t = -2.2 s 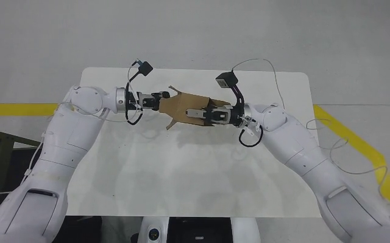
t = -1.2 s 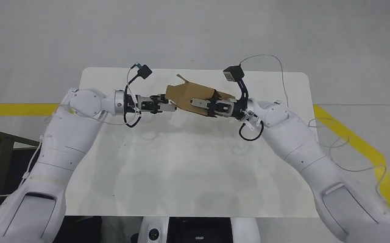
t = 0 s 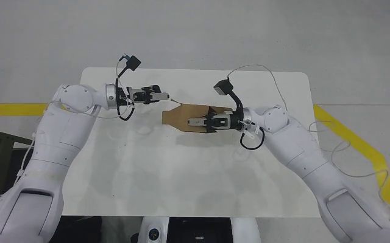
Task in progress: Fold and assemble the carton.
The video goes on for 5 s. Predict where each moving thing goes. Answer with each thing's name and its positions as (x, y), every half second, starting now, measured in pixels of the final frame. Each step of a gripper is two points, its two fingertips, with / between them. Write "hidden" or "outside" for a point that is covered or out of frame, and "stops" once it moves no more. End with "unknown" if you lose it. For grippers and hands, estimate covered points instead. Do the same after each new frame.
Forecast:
brown cardboard carton: (197, 118) (193, 123) (193, 116) (197, 115) (200, 115) (202, 114) (200, 111) (198, 109) (194, 111) stops
robot's left gripper: (160, 93)/(168, 97) (162, 97)/(169, 102) (167, 103)/(173, 110) (168, 104)/(174, 111) (161, 95)/(167, 100) (165, 97)/(170, 106) (162, 98)/(171, 108) (162, 99)/(171, 106) (165, 101)/(172, 109) (168, 103)/(173, 110) (170, 105)/(176, 112)
robot's right gripper: (188, 121)/(188, 121) (187, 123)/(187, 123) (184, 120)/(184, 120) (181, 122)/(181, 122) (188, 119)/(188, 119) (194, 116)/(194, 116) (191, 112)/(191, 112) (187, 112)/(187, 112) (182, 114)/(182, 113) (178, 116)/(178, 115) (177, 115)/(177, 115)

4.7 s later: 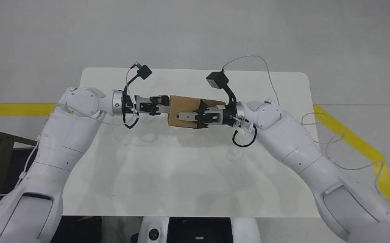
brown cardboard carton: (191, 112) (193, 113) (197, 117) (200, 126) (199, 130) (200, 130) (200, 130) stops
robot's left gripper: (169, 104)/(174, 111) (171, 106)/(177, 113) (164, 99)/(172, 107) (160, 88)/(170, 107) (158, 87)/(169, 111) (161, 93)/(169, 128) (169, 103)/(175, 143) (169, 102)/(176, 142) (172, 108)/(179, 148) (179, 113)/(186, 152) (179, 108)/(186, 144)
robot's right gripper: (177, 115)/(177, 115) (178, 115)/(178, 115) (185, 120)/(185, 120) (188, 129)/(188, 129) (189, 129)/(194, 129) (197, 127)/(201, 127) (211, 126)/(211, 123) (212, 126)/(212, 125) (211, 126)/(211, 126) (218, 129)/(218, 129) (217, 134)/(217, 134)

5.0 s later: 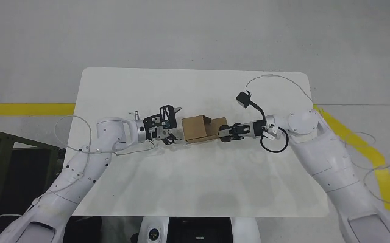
robot's left gripper: (179, 108)/(186, 144) (183, 112)/(189, 148) (185, 113)/(191, 148) stops
robot's right gripper: (217, 134)/(217, 134) (217, 140)/(217, 140) (208, 135)/(209, 135) (200, 132)/(200, 132) (210, 130)/(210, 130) (211, 127)/(211, 127) (202, 131)/(202, 131) (196, 134)/(196, 134) (200, 131)/(200, 131) (221, 128)/(222, 128) (219, 131)/(227, 134)

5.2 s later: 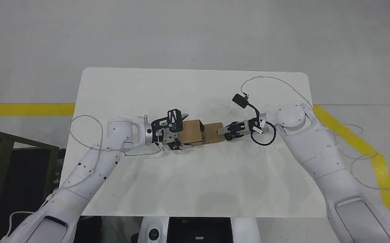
robot's right gripper: (217, 132)/(224, 134) (211, 130)/(217, 132) (206, 127)/(210, 129) (201, 131)/(205, 133) (204, 128)/(207, 131) (203, 129)/(205, 132) (205, 129)/(207, 131) (206, 129)/(208, 130) (202, 130)/(204, 131) (198, 133)/(200, 134) (201, 132)/(204, 133)

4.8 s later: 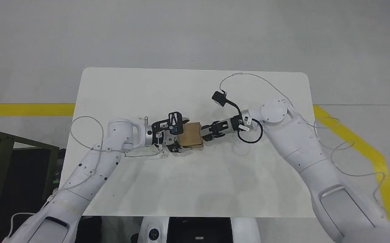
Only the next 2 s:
robot's left gripper: (187, 118)/(191, 154) (186, 116)/(190, 152) (176, 104)/(184, 141) (160, 80)/(177, 113) (146, 55)/(170, 85)
robot's right gripper: (198, 133)/(201, 134) (208, 128)/(211, 130) (227, 119)/(228, 118) (253, 98)/(257, 83) (269, 82)/(284, 66)

